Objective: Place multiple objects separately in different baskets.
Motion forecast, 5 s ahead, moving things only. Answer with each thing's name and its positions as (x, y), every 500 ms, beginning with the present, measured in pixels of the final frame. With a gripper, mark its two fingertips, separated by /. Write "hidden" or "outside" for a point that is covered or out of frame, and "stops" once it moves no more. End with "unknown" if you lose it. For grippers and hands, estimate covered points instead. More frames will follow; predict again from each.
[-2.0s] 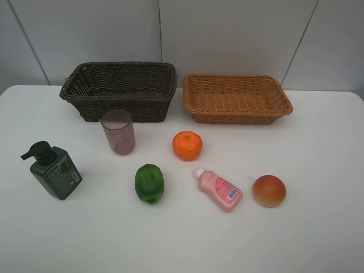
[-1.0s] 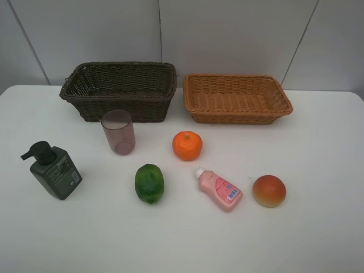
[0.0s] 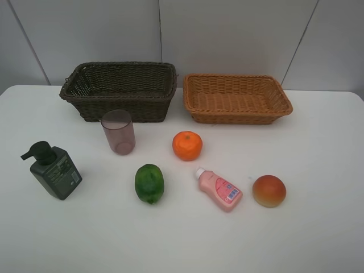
black robot gripper: outside outside outside outside outside (329, 92)/(360, 97) (221, 80)/(268, 73) (159, 91)/(201, 75) (162, 120)/(198, 100) (168, 141)/(202, 119) (170, 148)/(202, 127)

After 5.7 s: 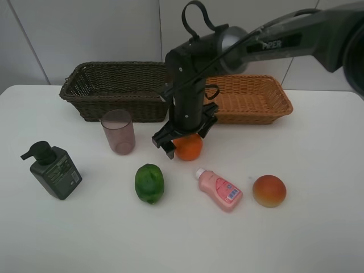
orange: (187, 146) (187, 146) (187, 146) (187, 147) (186, 148) (188, 141) (192, 132) (224, 112) (255, 84) (252, 84) (248, 84)
black robot gripper: (172, 158)/(203, 137) (171, 160)/(203, 139) (172, 160)/(201, 141) (174, 159)/(199, 142) (174, 159)/(199, 142) (174, 152)/(201, 135) (177, 142)/(206, 125) (208, 120)/(239, 105) (239, 89)/(270, 79) (237, 89)/(266, 80) (235, 89)/(262, 81)

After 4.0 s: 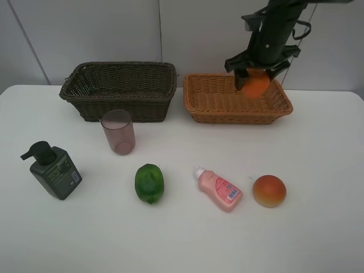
orange: (255, 84) (252, 84) (248, 84) (245, 86) (238, 93) stops
black robot gripper: (239, 89)/(271, 79) (237, 89)/(266, 80) (235, 89)/(262, 81) (234, 91)/(261, 83) (234, 94)/(264, 86) (237, 91)/(269, 84) (251, 70)/(287, 62) (265, 85)/(304, 76) (281, 126)/(323, 117) (278, 165)/(319, 151) (252, 188)/(289, 166)

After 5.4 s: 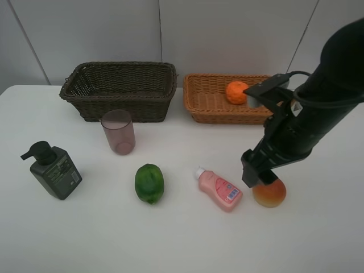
round bread bun: (269, 191) (269, 191) (269, 191) (269, 191) (269, 191) (269, 191) (269, 191) (270, 192) (270, 192) (275, 182) (283, 166)
black robot gripper: (249, 185)/(286, 163) (251, 190)/(288, 167) (258, 197)/(289, 172) (256, 197)/(288, 172) (254, 203)/(287, 178) (254, 206)/(287, 181) (256, 207)/(285, 183) (259, 206)/(283, 185) (261, 205)/(282, 185) (264, 195)/(287, 175) (270, 179)/(297, 158)

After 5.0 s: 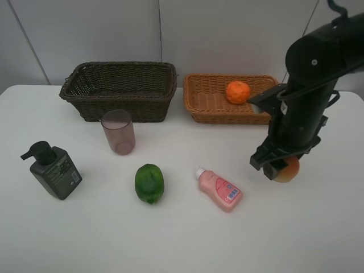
round bread bun: (283, 166) (280, 106) (286, 71) (263, 88) (251, 102) (256, 100) (255, 100) (254, 101) (253, 101) (253, 101) hidden
black robot gripper: (270, 179)/(297, 158) (267, 116)/(295, 97) (272, 79)/(300, 65) (252, 91)/(277, 80) (239, 87)/(270, 76) (240, 88)/(270, 78) (240, 90)/(270, 80) (240, 90)/(271, 81) (240, 90)/(272, 83) (225, 98)/(257, 86) (212, 138)/(243, 119)

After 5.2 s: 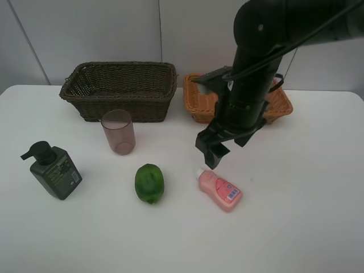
pink bottle with white cap: (220, 190) (220, 190) (220, 190) (220, 190) (220, 190) (220, 190) (220, 190) (220, 188) (220, 188) (219, 186) (218, 177)
black robot gripper: (212, 167)/(241, 145) (211, 186)/(239, 163) (211, 194)/(237, 170) (210, 199)/(235, 175) (209, 199)/(234, 175) (210, 202)/(235, 178) (210, 206)/(236, 181) (215, 202)/(230, 184) (215, 202)/(230, 184) (214, 200)/(229, 182) (213, 193)/(229, 173)

